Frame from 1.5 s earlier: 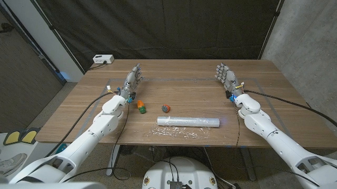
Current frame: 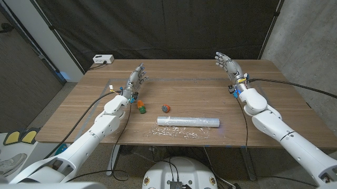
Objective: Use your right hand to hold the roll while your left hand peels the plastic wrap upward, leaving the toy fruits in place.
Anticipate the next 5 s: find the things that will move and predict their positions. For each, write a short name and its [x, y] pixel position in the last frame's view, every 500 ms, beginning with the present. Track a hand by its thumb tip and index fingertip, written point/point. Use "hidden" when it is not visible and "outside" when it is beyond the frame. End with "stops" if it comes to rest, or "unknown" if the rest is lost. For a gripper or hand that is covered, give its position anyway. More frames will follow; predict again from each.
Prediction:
left robot hand: [140, 67]/[143, 64] [142, 67]/[144, 63] [143, 67]/[146, 63] [145, 67]/[148, 62] [146, 66]/[150, 62] [148, 66]/[152, 62] [150, 67]/[154, 62] [152, 67]/[156, 63] [154, 67]/[158, 63] [155, 68]/[159, 64] [157, 68]/[161, 64]
right robot hand: [221, 57]/[216, 53] [214, 57]/[211, 53] [207, 57]/[206, 53] [200, 58]/[200, 53] [195, 65]/[195, 59] [191, 71]/[192, 64] [188, 78]/[189, 71] [186, 86]/[188, 79] [187, 92]/[190, 86] [188, 97]/[192, 91] [188, 103]/[192, 97]

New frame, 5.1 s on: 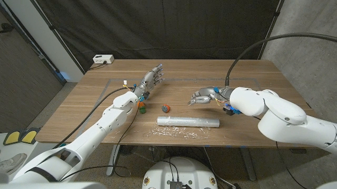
roll of plastic wrap: [189, 122] [189, 122] [189, 122] [189, 122] [189, 122] [189, 121] [189, 120] [189, 119] [189, 116] [189, 112] [189, 107]
red toy strawberry: [166, 108] [166, 108] [166, 108] [166, 108] [166, 108] [166, 108] [167, 107] [168, 103] [169, 101] stops
left robot hand: [157, 68]/[161, 64] [158, 68]/[163, 64] [159, 69]/[164, 65] [160, 69]/[165, 65] stops
right robot hand: [188, 104]/[192, 98] [186, 109]/[190, 101] [185, 114]/[188, 105] [184, 118]/[186, 109] [185, 122]/[185, 112] [186, 125]/[185, 114] [187, 126]/[187, 115] [186, 125]/[188, 114] [185, 121]/[189, 111] [185, 113]/[190, 107] [184, 106]/[191, 103]

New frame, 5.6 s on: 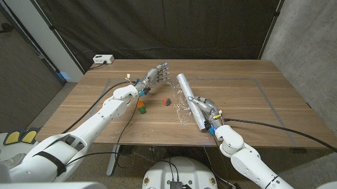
roll of plastic wrap: [192, 102] [191, 96] [189, 90] [188, 87] [187, 85] [187, 84] [184, 89] [181, 95] [180, 95] [181, 94] [183, 93]
left robot hand: [161, 66]/[167, 63] [163, 65]/[169, 62] [164, 64]/[170, 61] [168, 64]/[175, 62] [172, 67]/[179, 67] [174, 70]/[180, 73] [174, 70]/[180, 75] [173, 70]/[178, 77] [170, 71]/[174, 79] [169, 72]/[171, 81] [169, 72]/[172, 81]
right robot hand: [189, 98]/[190, 102] [189, 91]/[186, 97] [188, 86]/[184, 92] [188, 83]/[182, 89] [188, 81]/[181, 87] [189, 80]/[179, 88] [189, 78]/[176, 87] [189, 77]/[172, 87] [186, 78]/[168, 89] [182, 79]/[167, 93] [183, 81]/[169, 93]

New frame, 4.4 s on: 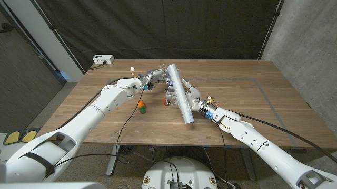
roll of plastic wrap: [181, 94] [183, 93] [185, 93] [187, 93] [189, 96] [191, 97] [190, 95] [190, 93] stops
left robot hand: [168, 72]/[171, 81] [169, 72]/[171, 81] [170, 73]/[172, 80] [171, 73]/[173, 78] [175, 70]/[177, 74] [175, 63]/[177, 67] [175, 57]/[176, 61] [177, 52]/[177, 56] [178, 47]/[178, 51] [179, 43]/[180, 47] [180, 40]/[181, 45]
right robot hand: [182, 79]/[166, 93] [183, 80]/[168, 93] [184, 81]/[170, 93] [185, 80]/[172, 93] [187, 81]/[175, 92] [189, 80]/[175, 93] stops

